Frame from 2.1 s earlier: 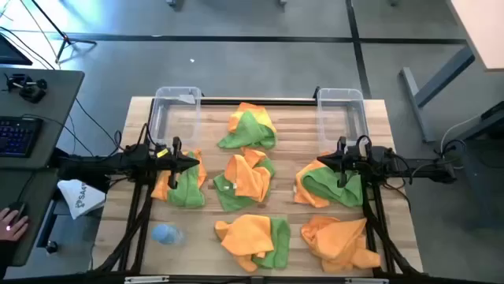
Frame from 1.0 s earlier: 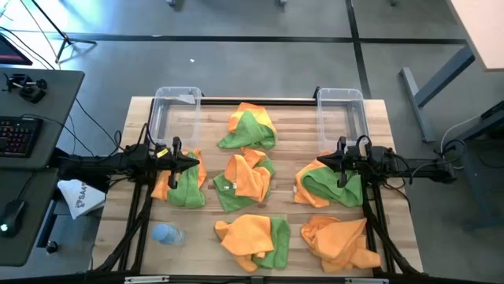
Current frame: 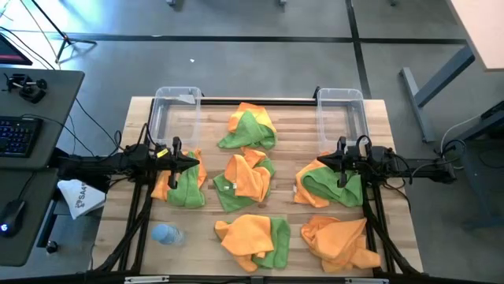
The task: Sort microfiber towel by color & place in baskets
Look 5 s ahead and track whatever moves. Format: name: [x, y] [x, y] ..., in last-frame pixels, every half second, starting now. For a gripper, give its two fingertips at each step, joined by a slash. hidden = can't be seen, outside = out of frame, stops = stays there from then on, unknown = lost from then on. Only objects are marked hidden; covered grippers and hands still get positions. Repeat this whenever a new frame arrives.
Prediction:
robot's left gripper: [199, 163]/[199, 163] [199, 163]/[199, 163] [199, 162]/[199, 162] [198, 159]/[198, 159] [204, 138]/[204, 138] [227, 144]/[227, 144] [220, 158]/[220, 158] [215, 163]/[215, 163] [214, 161]/[217, 163] [209, 166]/[213, 169] [189, 174]/[195, 174]

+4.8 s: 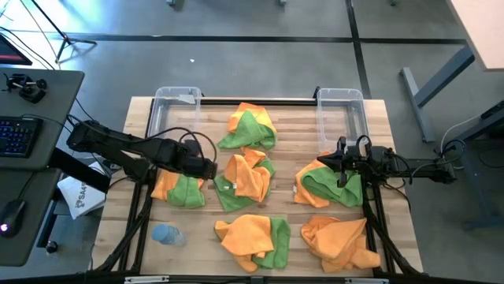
green microfiber towel: [186, 183] [186, 183] [186, 184] [186, 185] [186, 186] [193, 180] [198, 175] [189, 169] [182, 164] [176, 158] [162, 135]
robot's left gripper: [196, 169]/[202, 170] [188, 176]/[194, 176] [190, 183]/[196, 184] [190, 190]/[195, 191] [194, 190]/[194, 190] [196, 183]/[196, 183] [190, 170]/[190, 170] [176, 162]/[176, 162] [167, 152]/[167, 152] [155, 141]/[155, 141] [143, 112]/[143, 112]

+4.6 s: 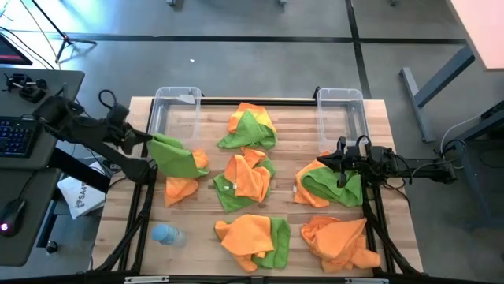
green microfiber towel: [175, 157] [158, 130] [142, 103] [133, 91] [146, 91] [152, 98] [154, 95] [156, 92] [165, 92] [173, 93] [175, 114]
robot's left gripper: [153, 136]/[153, 136] [139, 105]/[139, 105] [102, 63]/[102, 63] [107, 53]/[107, 53] [116, 55]/[116, 55] [157, 70]/[157, 70] [177, 60]/[177, 60] [170, 66]/[170, 66] [161, 59]/[161, 59] [158, 63]/[158, 63] [167, 93]/[167, 93]

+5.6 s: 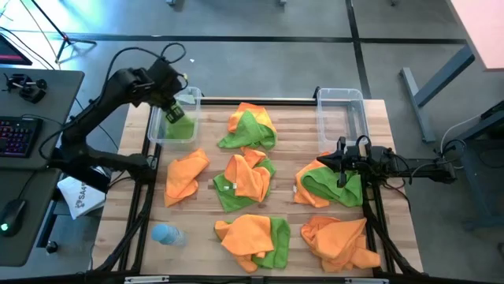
robot's left gripper: [173, 102]/[173, 102] [175, 115]/[175, 115] [177, 120]/[177, 120] [182, 117]/[182, 117] [182, 124]/[182, 124] [183, 122]/[183, 122] [179, 115]/[181, 119] [175, 108]/[178, 111] [182, 113]/[182, 113] [191, 127]/[191, 127] [199, 143]/[199, 143]

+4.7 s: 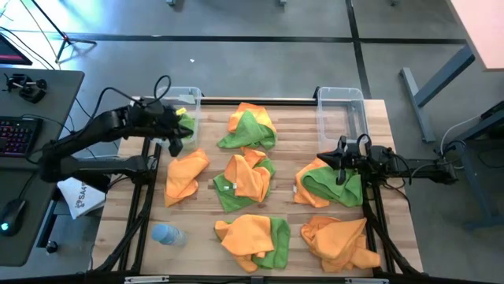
orange microfiber towel: [335, 241] [335, 241] [335, 241] [335, 241] [335, 241] [335, 241] [335, 241] [335, 241] [335, 240] [327, 233] [314, 208]
robot's left gripper: [193, 133]/[193, 133] [199, 149]/[199, 149] [193, 148]/[193, 148] [190, 148]/[190, 148] [188, 150]/[188, 150] stops
robot's right gripper: [317, 156]/[317, 156] [320, 155]/[320, 155] [298, 154]/[298, 154] [289, 174]/[289, 174] [313, 215]/[313, 215] [337, 238]/[339, 236] [345, 254]/[345, 246] [341, 255]/[340, 246] [336, 251]/[336, 248] [328, 234]/[328, 233] [318, 192]/[318, 192]

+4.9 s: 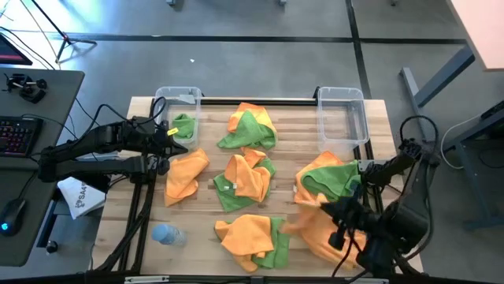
orange microfiber towel: [312, 219] [323, 168] [334, 118] [356, 106] [346, 119] [340, 126] stops
robot's right gripper: [318, 202]/[318, 202] [316, 147]/[316, 147] [352, 96]/[352, 96] [376, 79]/[376, 79] [363, 104]/[363, 104] [349, 129]/[349, 129] [344, 120]/[344, 120] [342, 120]/[342, 120] [344, 121]/[344, 121] [340, 123]/[340, 123] [342, 121]/[344, 120]

